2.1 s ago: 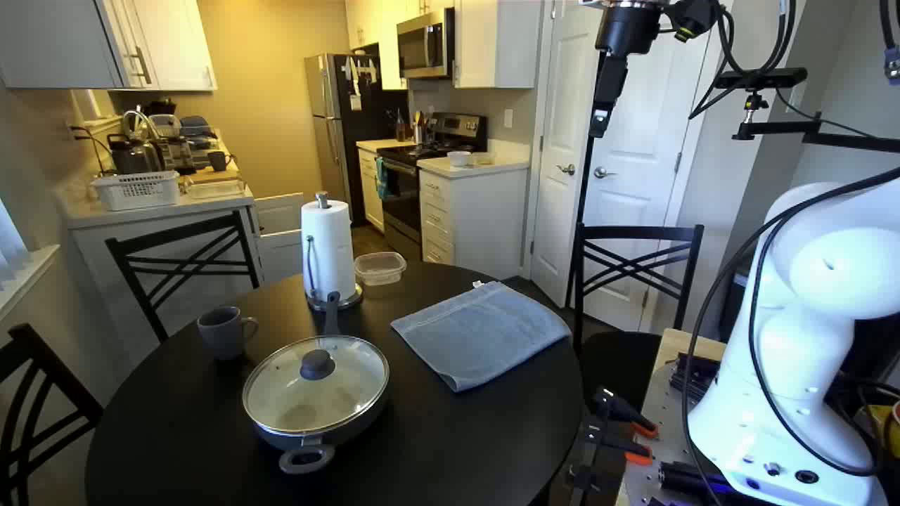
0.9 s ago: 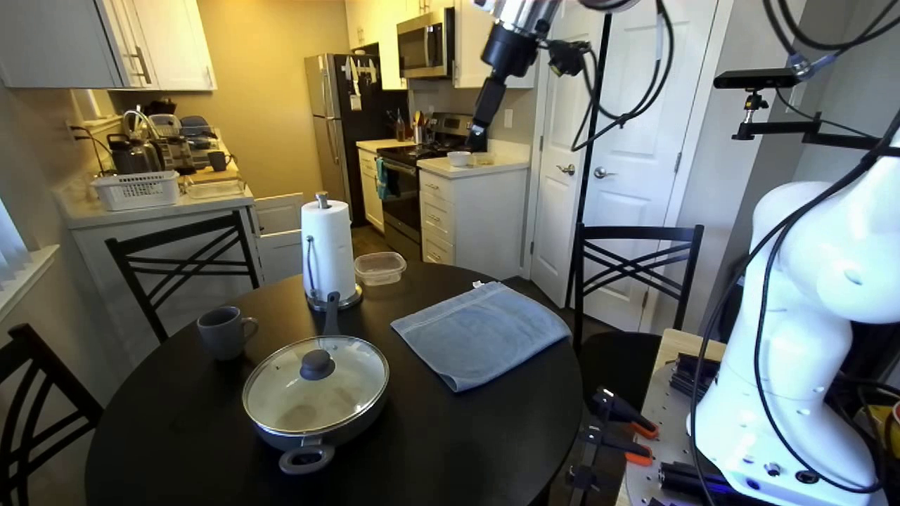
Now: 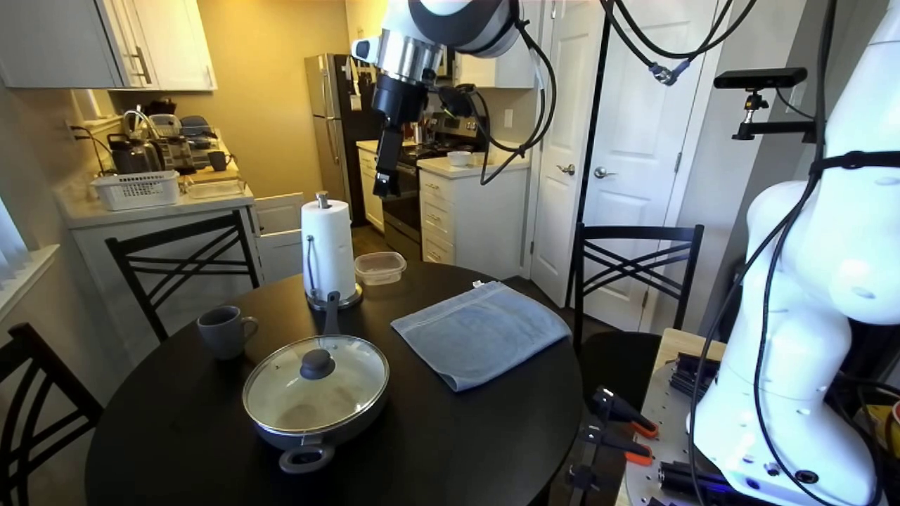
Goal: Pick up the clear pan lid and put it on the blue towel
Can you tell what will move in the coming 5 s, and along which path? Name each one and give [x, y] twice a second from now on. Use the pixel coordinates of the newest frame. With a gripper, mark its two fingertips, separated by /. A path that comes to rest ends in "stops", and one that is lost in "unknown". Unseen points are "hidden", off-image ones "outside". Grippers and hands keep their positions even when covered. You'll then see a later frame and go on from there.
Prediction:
gripper: [383, 179]/[380, 195] [383, 179]/[380, 195] [372, 208]/[372, 228] [369, 295]/[381, 327] [346, 296]/[340, 333] [323, 317]/[303, 353] [330, 318]/[303, 350] [331, 318]/[305, 350] [347, 329]/[319, 359] [347, 342]/[317, 372] [338, 344]/[308, 372]

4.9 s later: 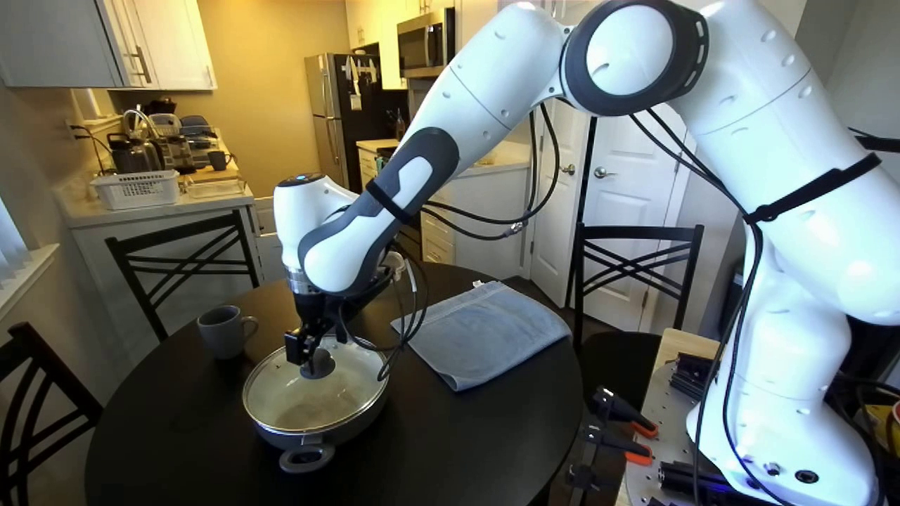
clear glass pan lid: [315, 382] [315, 382] [316, 382] [318, 381] [318, 381] [319, 379] [319, 379] [308, 366] [334, 330] [389, 309] [440, 319]
gripper: [342, 343]/[311, 371] [333, 348]/[302, 376] [322, 352]/[301, 371] [329, 347]/[303, 370] [334, 343]/[304, 370] [326, 350]/[307, 367] [326, 350]/[307, 367] [317, 339]/[297, 356] [334, 304]/[313, 318] [398, 279]/[378, 288] [457, 304]/[436, 309]

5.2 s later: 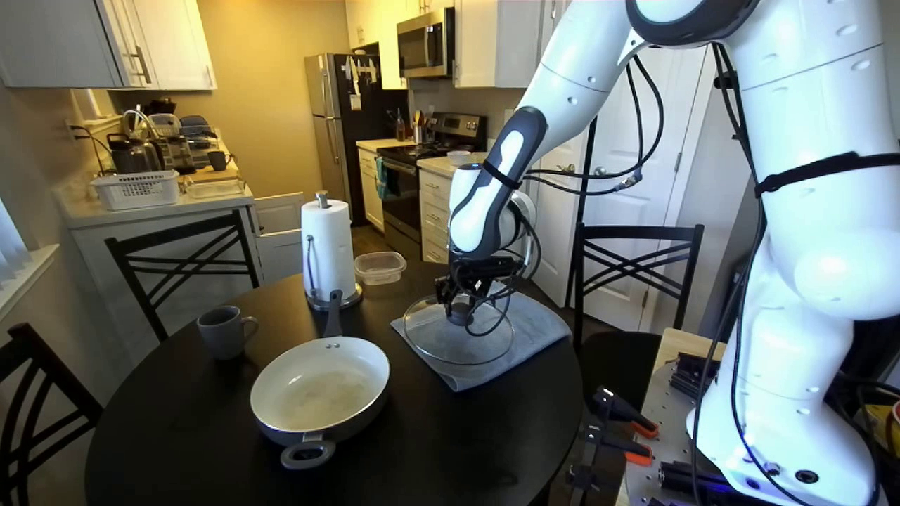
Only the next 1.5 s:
clear glass pan lid: [458, 329] [465, 338] [474, 338] [475, 342]

